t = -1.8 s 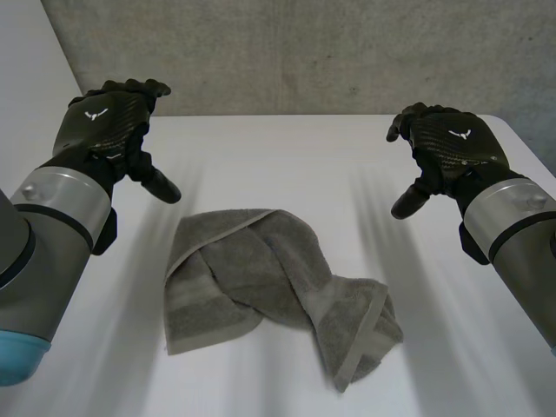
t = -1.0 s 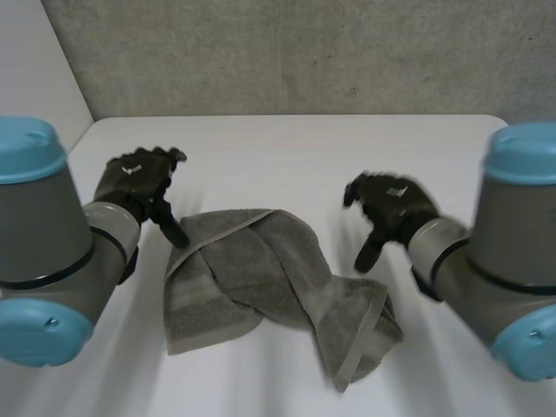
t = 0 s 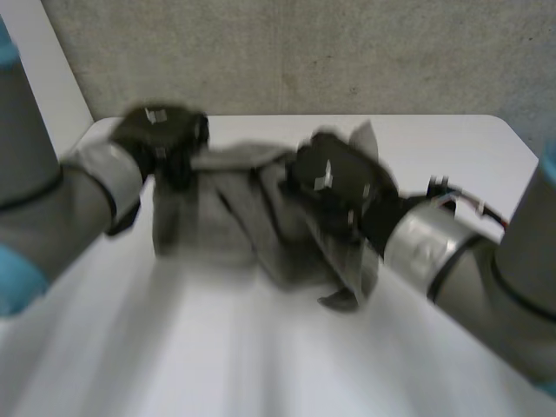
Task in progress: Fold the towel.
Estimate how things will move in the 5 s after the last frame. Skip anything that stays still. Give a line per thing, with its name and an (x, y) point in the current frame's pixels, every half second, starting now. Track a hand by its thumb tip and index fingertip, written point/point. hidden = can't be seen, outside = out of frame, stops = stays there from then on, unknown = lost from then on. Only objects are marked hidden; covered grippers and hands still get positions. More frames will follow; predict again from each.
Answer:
gray towel: (271, 215) (269, 285) (269, 275) (252, 65) (265, 228) (265, 231) (265, 235) (265, 235) (265, 235) (271, 233) (304, 233)
left hand: (180, 185)/(202, 149) (170, 299)/(202, 257) (168, 263)/(196, 228) (122, 30)/(139, 0) (158, 275)/(182, 241) (157, 278)/(181, 244) (155, 281)/(180, 246) (153, 276)/(177, 243) (152, 272)/(175, 241) (148, 283)/(174, 221) (165, 303)/(181, 236)
right hand: (334, 231)/(287, 189) (380, 218)/(361, 148) (365, 238)/(353, 228) (401, 30)/(387, 16) (394, 247)/(363, 217) (387, 279)/(365, 244) (381, 305)/(366, 266) (377, 304)/(362, 274) (372, 303)/(355, 281) (436, 235)/(423, 219) (499, 192)/(490, 172)

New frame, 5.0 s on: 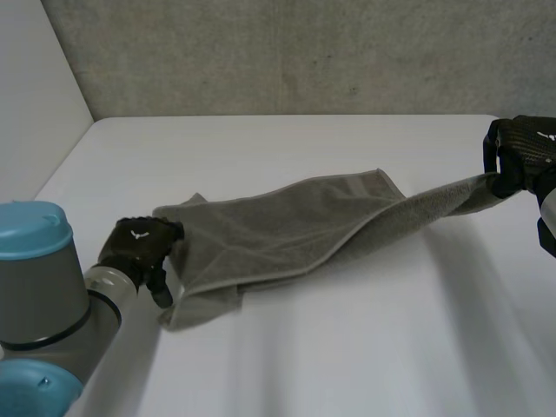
gray towel: (304, 233) (304, 239) (305, 243) (306, 242) (307, 241) (313, 230) (321, 208) (324, 124) (307, 84) (285, 145) (279, 102)
left hand: (165, 303)/(181, 236) (177, 341)/(196, 273) (184, 362)/(206, 295) (185, 360)/(207, 294) (185, 358)/(208, 294) (178, 307)/(196, 265) (150, 218)/(165, 189) (115, 142)/(134, 108) outside (115, 133)/(129, 100) (71, 68)/(83, 26)
right hand: (499, 192)/(490, 172) (491, 204)/(483, 184) (486, 213)/(478, 193) (483, 217)/(475, 198) (481, 222)/(472, 202) (489, 201)/(481, 181) (505, 154)/(489, 135) (518, 108)/(493, 90) outside (459, 136)/(442, 110) (502, 78)/(483, 47)

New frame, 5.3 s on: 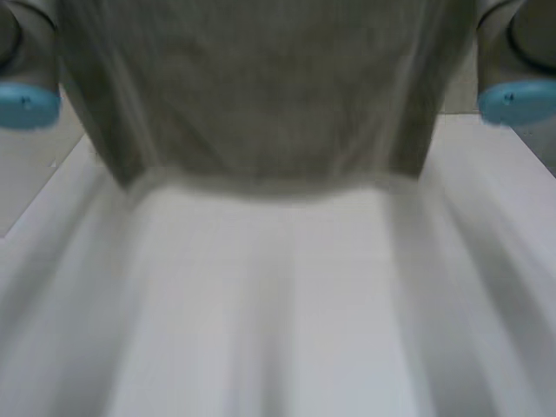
gray towel: (271, 78) (270, 151) (283, 177) (292, 203) (289, 218) (290, 220) (291, 220) (363, 230) (338, 235) (320, 235) (307, 234)
left hand: outside (124, 189)/(139, 161) (89, 176)/(113, 138) (144, 183)/(162, 152) (151, 179)/(169, 114) (154, 211)/(173, 134) (162, 254)/(180, 173) (157, 241)/(174, 158) (179, 216)/(197, 132) (192, 207)/(210, 119) (203, 198)/(219, 107)
right hand: outside (417, 182)/(398, 155) (480, 155)/(456, 126) (443, 164)/(425, 140) (432, 172)/(411, 122) (442, 207)/(422, 165) (453, 249)/(436, 227) (448, 175)/(432, 150) (322, 217)/(294, 173) (330, 224)/(308, 179) (354, 221)/(338, 179)

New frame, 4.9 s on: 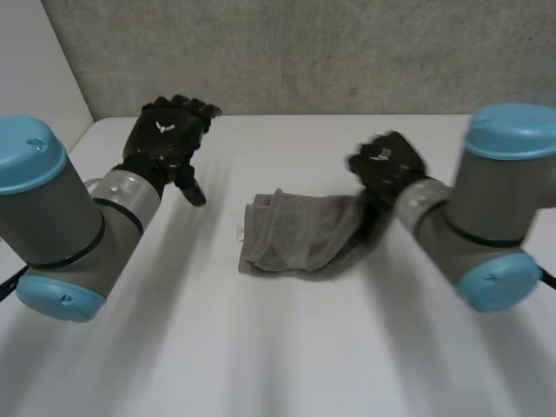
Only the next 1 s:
gray towel: (311, 233) (288, 237) (295, 242)
left hand: (200, 202)/(218, 112) (214, 178)/(224, 88) (261, 277)/(278, 207)
right hand: (369, 217)/(357, 176) (295, 238)/(263, 189) (336, 275)/(317, 222)

